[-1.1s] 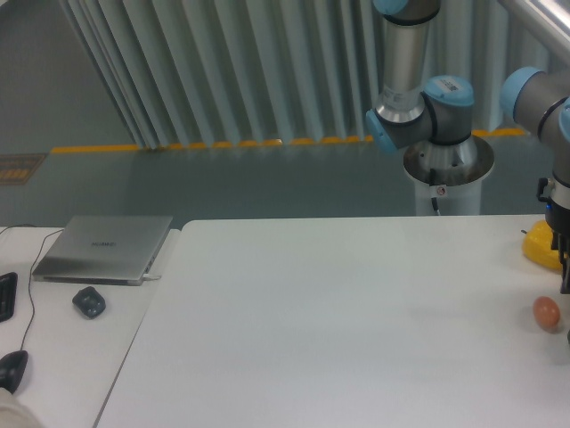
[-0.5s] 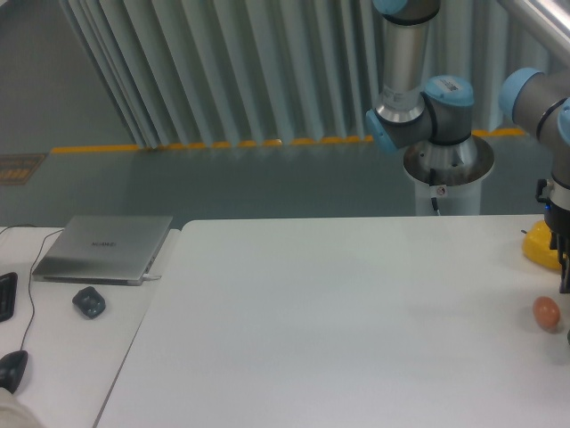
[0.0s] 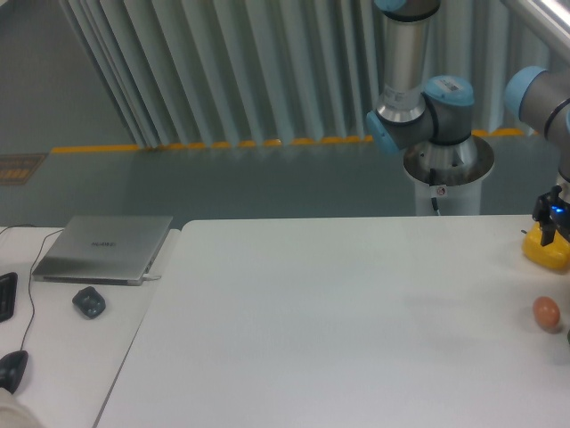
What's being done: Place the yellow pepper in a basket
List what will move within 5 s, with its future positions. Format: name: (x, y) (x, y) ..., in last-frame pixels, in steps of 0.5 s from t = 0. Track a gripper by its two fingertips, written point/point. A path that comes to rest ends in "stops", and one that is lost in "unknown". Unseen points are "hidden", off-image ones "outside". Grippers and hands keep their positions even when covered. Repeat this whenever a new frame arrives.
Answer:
yellow bell pepper: (547, 247) (547, 247) (547, 247) (547, 247) (547, 247) (547, 247) (546, 248) (546, 248) (545, 249) (543, 242) (547, 230)
gripper: outside/(547, 244) outside/(540, 243) (566, 270)/(544, 232) (561, 243)/(567, 203) (535, 234)/(545, 195) (535, 248)/(544, 210) (547, 256)/(556, 218) (550, 260)/(560, 222) (554, 256)/(558, 234) (551, 253)/(554, 236) (563, 237)/(563, 220)

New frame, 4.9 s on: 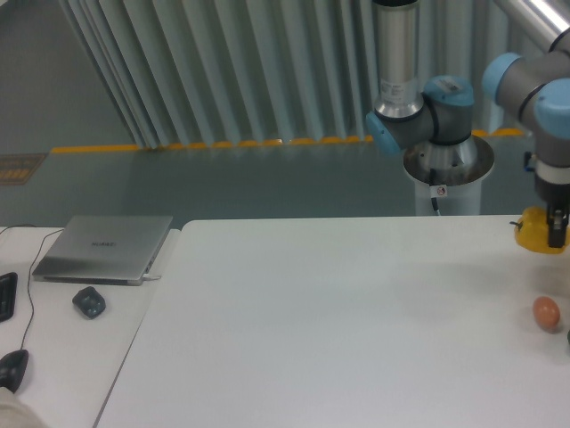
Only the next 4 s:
yellow bell pepper: (541, 231) (568, 227) hidden hidden hidden hidden hidden hidden hidden
gripper: (557, 237)/(557, 220) outside outside outside outside outside outside outside outside/(568, 254)

